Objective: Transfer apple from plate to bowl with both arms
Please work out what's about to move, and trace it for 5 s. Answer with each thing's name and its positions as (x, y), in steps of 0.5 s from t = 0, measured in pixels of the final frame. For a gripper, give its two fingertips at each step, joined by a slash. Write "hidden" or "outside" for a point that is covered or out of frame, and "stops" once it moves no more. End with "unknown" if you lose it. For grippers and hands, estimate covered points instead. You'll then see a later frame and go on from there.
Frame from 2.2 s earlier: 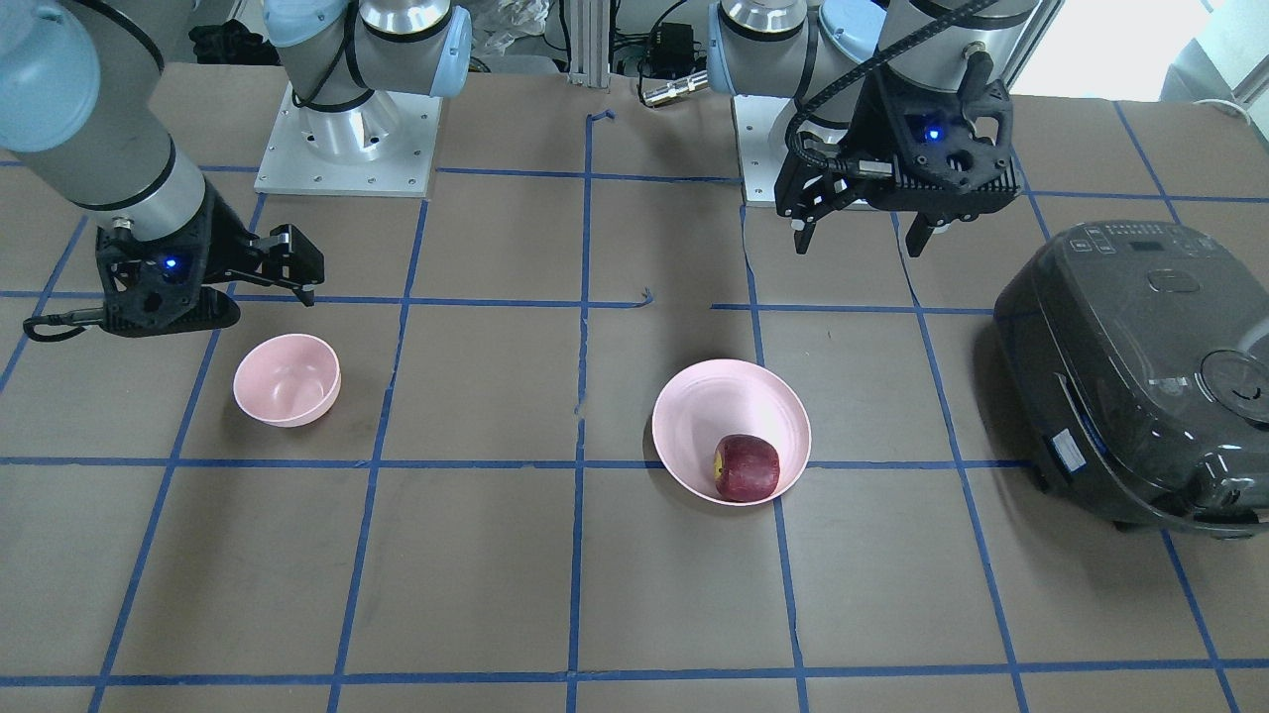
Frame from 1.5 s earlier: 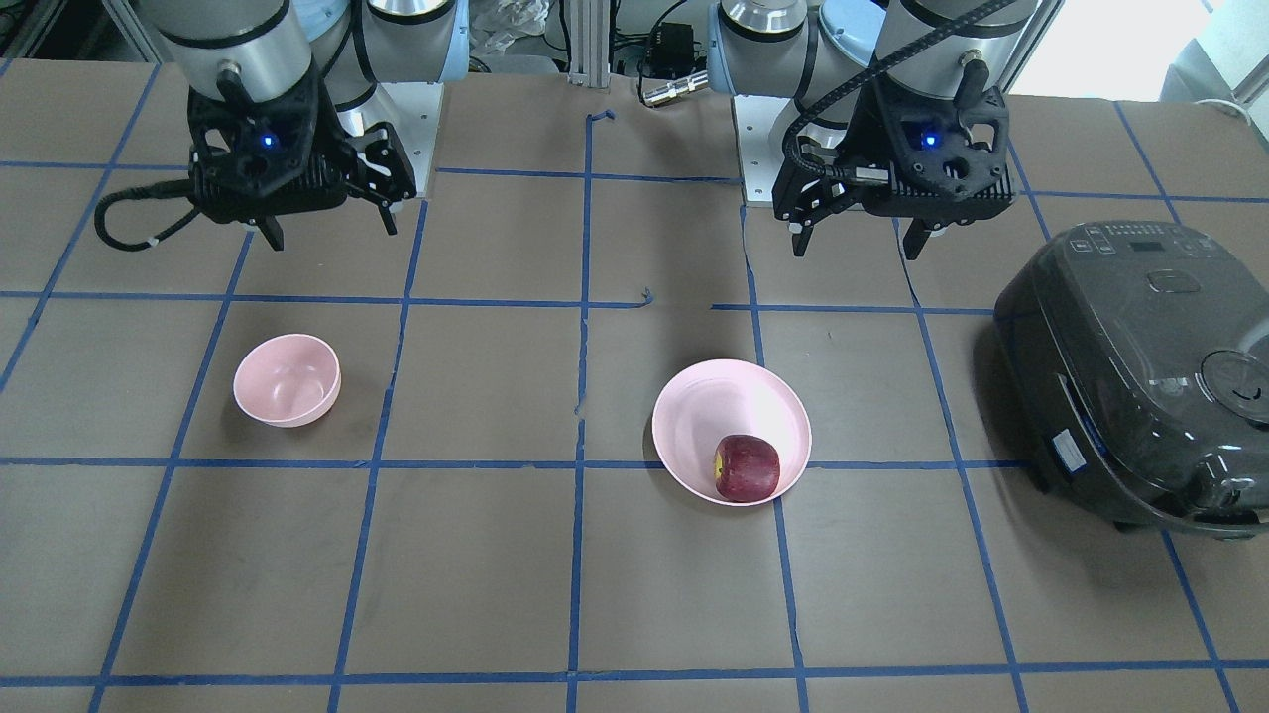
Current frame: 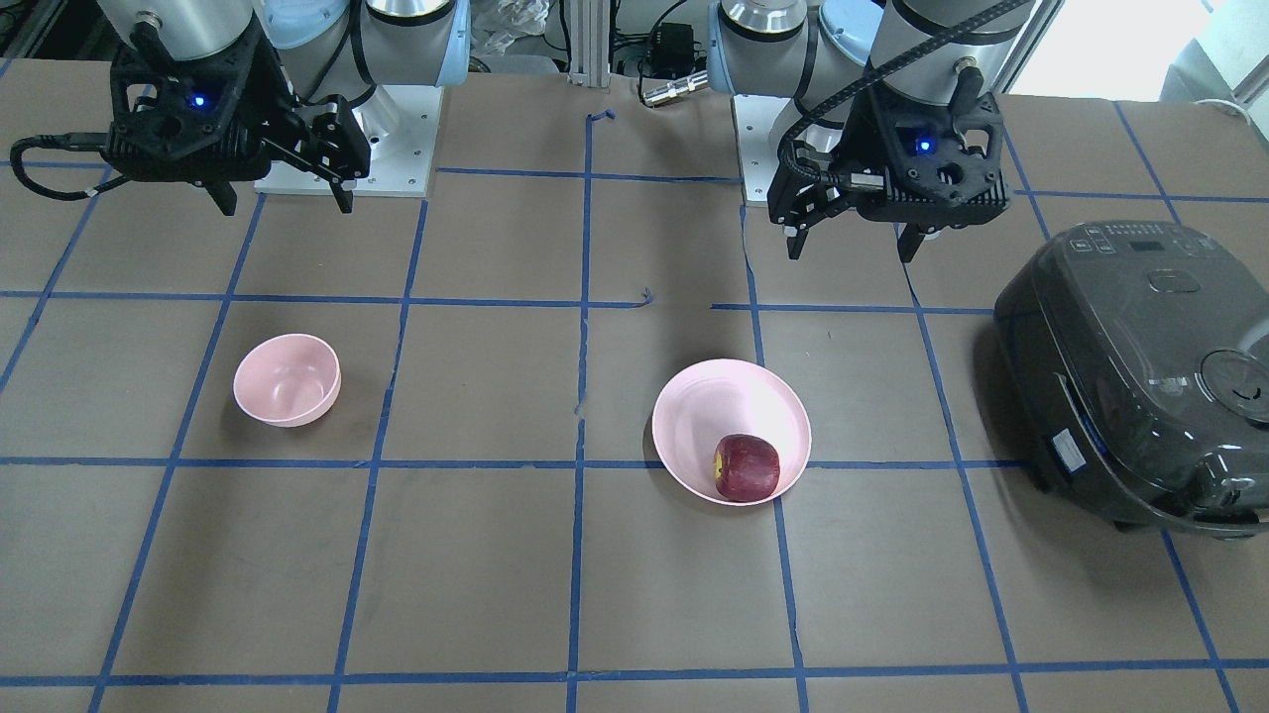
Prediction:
dark red apple: (746, 467) (746, 467) (746, 467) (746, 467) (746, 467) (746, 467) (746, 467) (749, 464) (762, 454) (771, 432) (766, 411)
small pink bowl: (286, 378) (286, 378) (286, 378) (286, 378) (286, 378) (286, 378) (286, 378) (290, 377) (304, 375) (413, 371) (505, 369)
robot's left gripper: (896, 258)/(795, 256) (896, 263)/(796, 262) (892, 327)/(794, 327) (835, 424)/(755, 428) (794, 446)/(722, 450) (783, 460)/(713, 464) (777, 472)/(711, 475) (776, 473)/(722, 476) (792, 460)/(734, 463) (817, 426)/(753, 429) (801, 412)/(736, 411)
robot's right gripper: (344, 207)/(238, 209) (344, 206)/(238, 207) (345, 213)/(239, 215) (322, 236)/(219, 242) (244, 302)/(154, 310) (261, 372)/(184, 380) (276, 387)/(208, 395) (260, 388)/(249, 389) (261, 381)/(258, 381) (376, 372)/(373, 372) (469, 375)/(466, 376)

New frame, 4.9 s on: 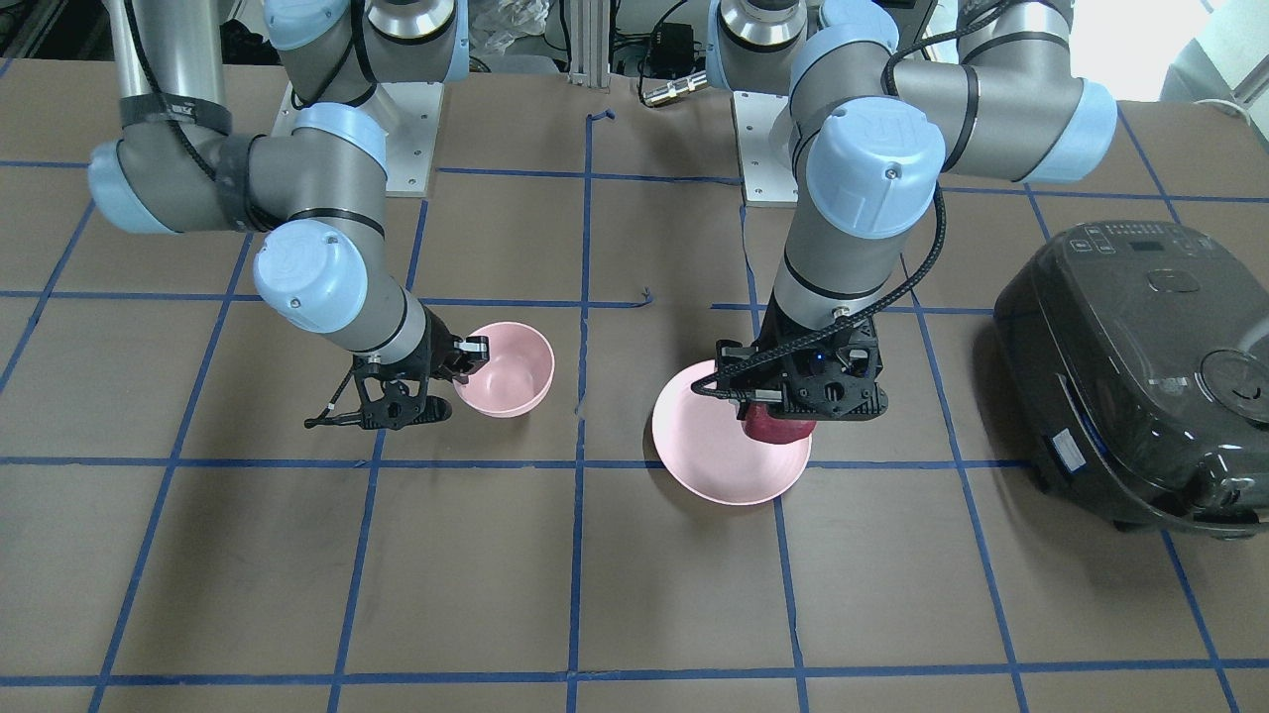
dark red apple: (777, 414) (730, 400) (683, 386) (636, 371) (571, 368) (548, 369) (535, 371) (521, 372) stops
robot's left gripper: (808, 415)/(743, 415) (762, 398)/(697, 394) (729, 392)/(665, 390) (669, 375)/(607, 375) (601, 373)/(541, 375) (568, 371)/(513, 378) (553, 368)/(500, 375) (568, 357)/(496, 365) (662, 362)/(586, 373) (806, 353)/(722, 362) (880, 281)/(781, 285)
robot's right gripper: (460, 374)/(457, 375) (479, 374)/(477, 374) (483, 374)/(449, 378) (414, 355)/(328, 359) (356, 281)/(258, 289) (352, 268)/(253, 275) (349, 254)/(249, 261) (351, 243)/(250, 246) stops

